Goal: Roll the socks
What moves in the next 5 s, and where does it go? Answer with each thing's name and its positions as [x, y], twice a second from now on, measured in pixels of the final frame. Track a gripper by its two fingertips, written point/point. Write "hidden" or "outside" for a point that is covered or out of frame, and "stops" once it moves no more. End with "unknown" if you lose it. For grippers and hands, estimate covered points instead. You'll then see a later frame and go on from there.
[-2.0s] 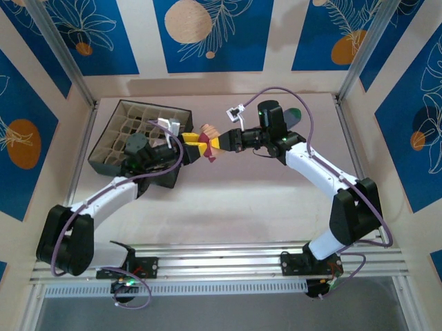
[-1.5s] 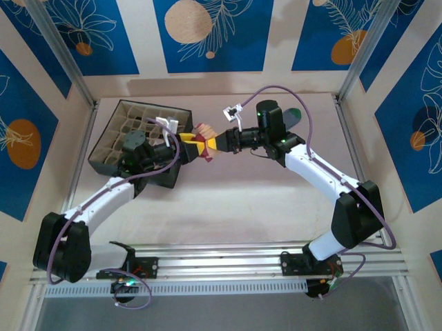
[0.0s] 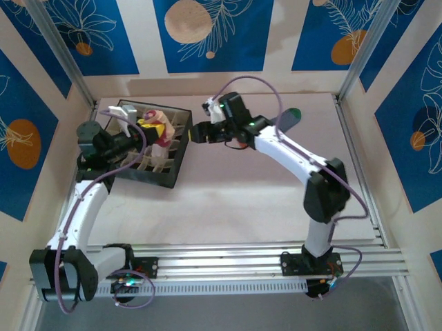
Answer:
peach and red rolled sock: [158, 127] [162, 135] [166, 144] [171, 152] [164, 153] [160, 151] [160, 150] [160, 150] [162, 149] [167, 153] [171, 162]
gray divided organizer box: [142, 143] [153, 147] [165, 151] [177, 156] [178, 155] [180, 153] [181, 152] [181, 150] [183, 147] [185, 148] [186, 152]
pale pink rolled sock: [160, 152] [171, 155] [183, 158] [195, 161] [196, 161] [198, 159] [199, 157] [199, 156] [201, 154] stops
robot's left gripper: [159, 122]/[161, 124] [146, 129]/[148, 130] [148, 131]/[151, 132] [172, 148]/[175, 149] [165, 149]/[168, 150] [159, 147]/[162, 148] [162, 144]/[164, 144] [160, 148]/[163, 149] [160, 143]/[163, 144] [171, 148]/[174, 149] [172, 162]/[176, 162]
robot's right gripper: [190, 136]/[199, 135] [172, 150]/[182, 149] [202, 162]/[202, 162] [220, 154]/[220, 154] [221, 153]/[221, 153] [222, 151]/[223, 151] [223, 150]/[223, 150] [224, 147]/[224, 147] stops

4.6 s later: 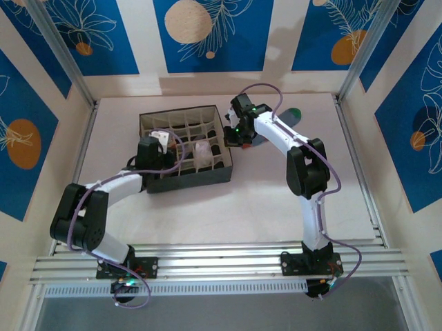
peach and red rolled sock: [168, 154] [171, 163] [167, 159] [160, 157] hidden [138, 154] stops
gray divided organizer box: [185, 148] [186, 152] [183, 150] [172, 146] [155, 146] stops
pale pink rolled sock: [203, 153] [204, 154] [201, 152] [189, 150] [173, 151] [173, 151] hidden hidden [173, 151] stops
blue sock with green toe and orange cuff: [269, 129] [269, 129] [269, 129] [269, 129] [269, 129] [269, 129] [266, 134] [258, 146] [254, 160] [252, 168] [252, 170]
robot's left gripper: [171, 150]/[174, 150] [172, 160]/[179, 161] [157, 148]/[180, 152] [132, 131]/[158, 130] [150, 136]/[172, 138] [191, 142]/[208, 148] [194, 148]/[210, 153] [191, 157]/[205, 163] [187, 175]/[199, 182] [195, 176]/[204, 187] [199, 181]/[207, 194]
robot's right gripper: [227, 145]/[227, 145] [226, 146]/[226, 146] [225, 143]/[225, 143] [209, 141]/[211, 141] [189, 145]/[198, 145] [227, 129]/[235, 130] [235, 141]/[242, 141] [226, 174]/[235, 171] [224, 187]/[231, 183] [232, 197]/[242, 192] [235, 206]/[243, 195]

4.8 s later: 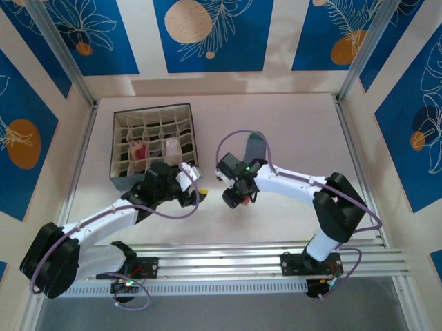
blue sock with green toe and orange cuff: [252, 170] [251, 170] [250, 170] [248, 172] [246, 175] [245, 176] [245, 176] [244, 177] [237, 177] [233, 178] [233, 178]
robot's left gripper: [199, 178]/[207, 191] [199, 182]/[207, 195] [201, 182]/[208, 196] [217, 179]/[221, 194] [225, 186]/[226, 201] [228, 193]/[228, 209] [228, 202]/[228, 202] [221, 204]/[221, 204] [225, 206]/[225, 206] [227, 206]/[227, 206] [228, 205]/[228, 205]
robot's right gripper: [232, 200]/[241, 192] [238, 208]/[244, 197] [241, 197]/[241, 197] [238, 201]/[238, 201] [236, 202]/[236, 202] [236, 204]/[236, 204] [234, 201]/[235, 200] [238, 180]/[239, 180] [224, 166]/[228, 167] [232, 180]/[238, 181] [232, 197]/[237, 198]

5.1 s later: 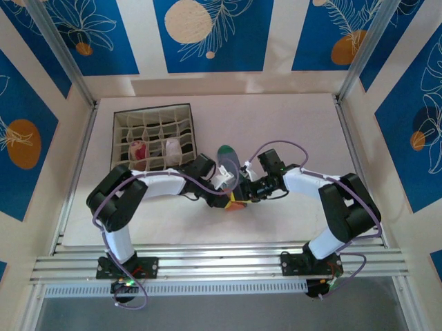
robot's left gripper: [229, 204]/[229, 204] [230, 202]/[230, 202] [227, 201]/[228, 202] [224, 200]/[226, 209] [231, 198]/[231, 210] [232, 203]/[232, 212] [233, 205]/[233, 205] [231, 204]/[231, 204] [229, 200]/[229, 200] [228, 195]/[228, 195] [227, 195]/[227, 195]
robot's right gripper: [232, 199]/[237, 199] [236, 202]/[241, 202] [239, 202]/[239, 202] [241, 200]/[241, 200] [243, 201]/[244, 201] [242, 202]/[242, 202] [239, 193]/[247, 195] [236, 191]/[240, 192] [233, 199]/[238, 200] [234, 199]/[240, 198] [239, 198]/[239, 198]

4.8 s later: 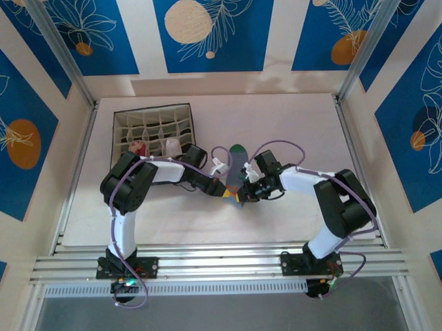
robot's right gripper: [238, 200]/[238, 200] [239, 198]/[239, 198] [239, 198]/[239, 198] [242, 198]/[242, 198] [242, 198]/[242, 198] [239, 194]/[245, 196] [238, 185]/[243, 187] [235, 194]/[239, 196] [236, 196]/[237, 196] stops

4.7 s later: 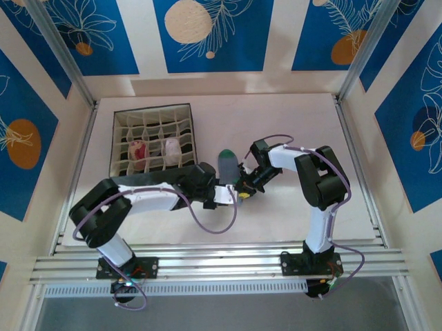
robot's left gripper: [230, 193]/[229, 199] [230, 193]/[229, 202] [230, 198]/[230, 202] [234, 200]/[234, 201] [234, 201]/[234, 201] [233, 199]/[233, 199] [225, 197]/[226, 200] [222, 192]/[223, 201] [231, 196]/[230, 206] stops
robot's right gripper: [235, 197]/[236, 197] [235, 197]/[236, 198] [236, 198]/[237, 198] [242, 191]/[249, 193] [235, 188]/[240, 190] [236, 195]/[241, 196] [236, 196]/[236, 196] [236, 196]/[237, 196] [237, 197]/[237, 197] [238, 192]/[244, 194] [235, 184]/[239, 186]

